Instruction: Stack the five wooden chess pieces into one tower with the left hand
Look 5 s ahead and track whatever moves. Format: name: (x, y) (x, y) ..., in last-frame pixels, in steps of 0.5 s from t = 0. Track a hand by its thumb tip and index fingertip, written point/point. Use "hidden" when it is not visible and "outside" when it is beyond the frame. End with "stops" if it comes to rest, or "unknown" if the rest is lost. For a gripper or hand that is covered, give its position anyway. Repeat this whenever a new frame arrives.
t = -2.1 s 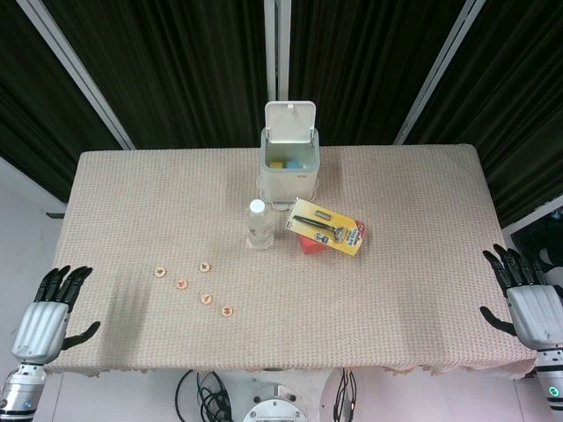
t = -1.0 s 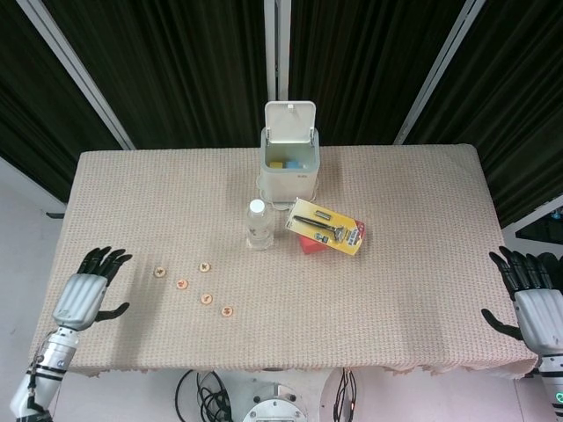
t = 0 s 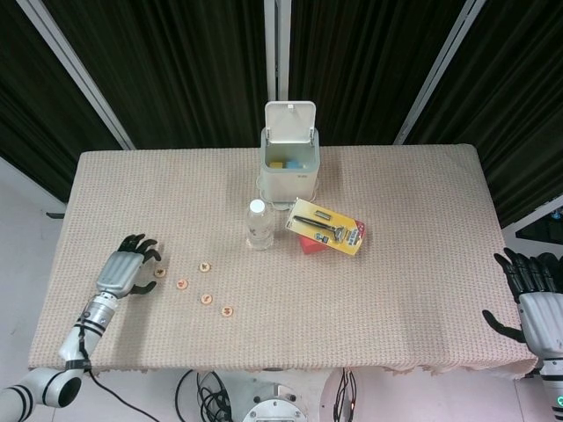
wooden chess piece with dark character: (160, 273) (160, 273) (160, 273) (172, 271) (191, 269) (202, 267) stops
left robot hand: (155, 283)/(159, 259) (157, 280)/(161, 263) (160, 279)/(163, 265) (172, 278)/(174, 264) (191, 276)/(193, 262) (201, 274)/(203, 261) (202, 273)/(206, 261) (203, 273)/(206, 261) (202, 273)/(207, 258) (186, 277)/(191, 259) (170, 289)/(173, 270)
right robot hand: (484, 311)/(495, 255) (484, 312)/(495, 255) (485, 312)/(496, 256) (486, 311)/(497, 256) (487, 311)/(498, 255) (491, 311)/(504, 256) stops

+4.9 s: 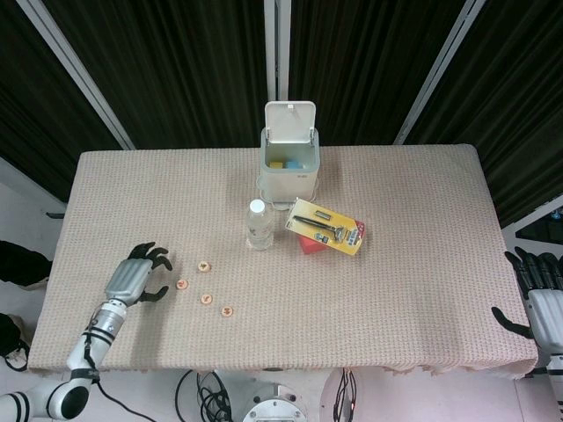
wooden chess piece with red character: (182, 284) (182, 284) (182, 284) (182, 282) (184, 274) (199, 269) (202, 267) stops
left robot hand: (167, 288)/(171, 269) (179, 294)/(183, 276) (182, 292)/(184, 278) (182, 289)/(183, 277) (184, 281)/(185, 268) (198, 276)/(200, 263) (202, 275)/(203, 262) (202, 273)/(204, 260) (201, 273)/(205, 257) (189, 271)/(193, 251) (179, 289)/(182, 273)

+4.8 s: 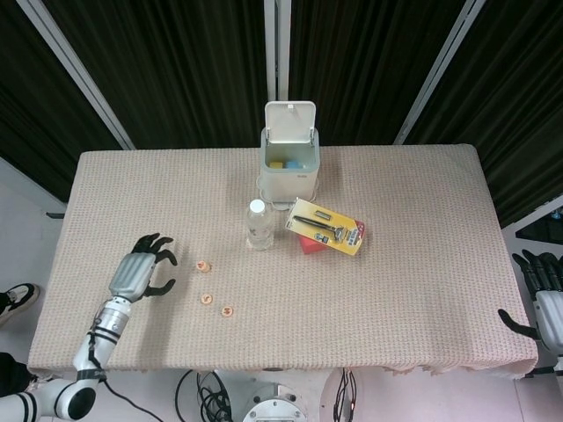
wooden chess piece with red character: (207, 299) (207, 299) (207, 299) (207, 299) (206, 300) (204, 295) (202, 278) (202, 267) stops
left robot hand: (173, 280)/(175, 265) (188, 302)/(193, 286) (201, 309)/(209, 292) (203, 307)/(212, 292) (203, 307)/(210, 294) (202, 301)/(207, 288) (199, 285)/(204, 272) (199, 274)/(203, 262) stops

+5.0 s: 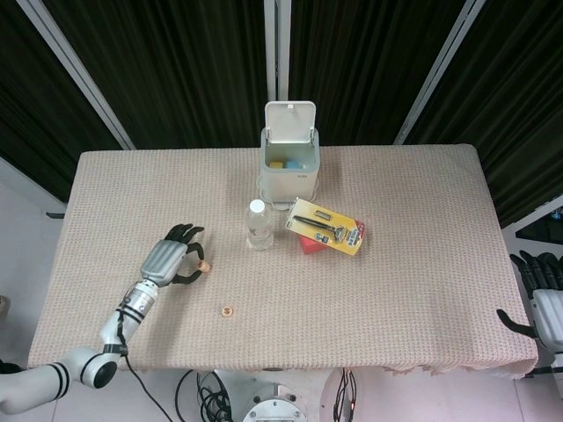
wooden chess piece with red character: (227, 311) (227, 311) (227, 311) (227, 311) (227, 311) (227, 311) (227, 311) (226, 311) (224, 311) (218, 304) (194, 279)
left robot hand: (200, 271)/(201, 258) (200, 272)/(204, 256) (199, 271)/(205, 252) (197, 282)/(204, 261) (199, 312)/(208, 290) (212, 326)/(223, 305) (222, 324)/(234, 303) (225, 320)/(233, 303) (224, 317)/(228, 306) (217, 311)/(222, 298) (194, 286)/(197, 273)

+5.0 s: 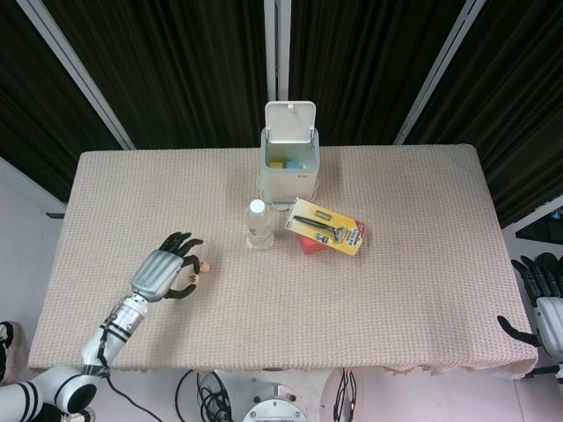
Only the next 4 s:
wooden chess piece with red character: (194, 279) (198, 271) (201, 264) stops
left robot hand: (194, 286)/(197, 273) (198, 278)/(201, 265) (201, 271)/(204, 259) (201, 270)/(204, 258) (201, 270)/(205, 258) (200, 270)/(205, 255) (194, 275)/(202, 251) (189, 280)/(199, 252) (190, 280)/(199, 256)

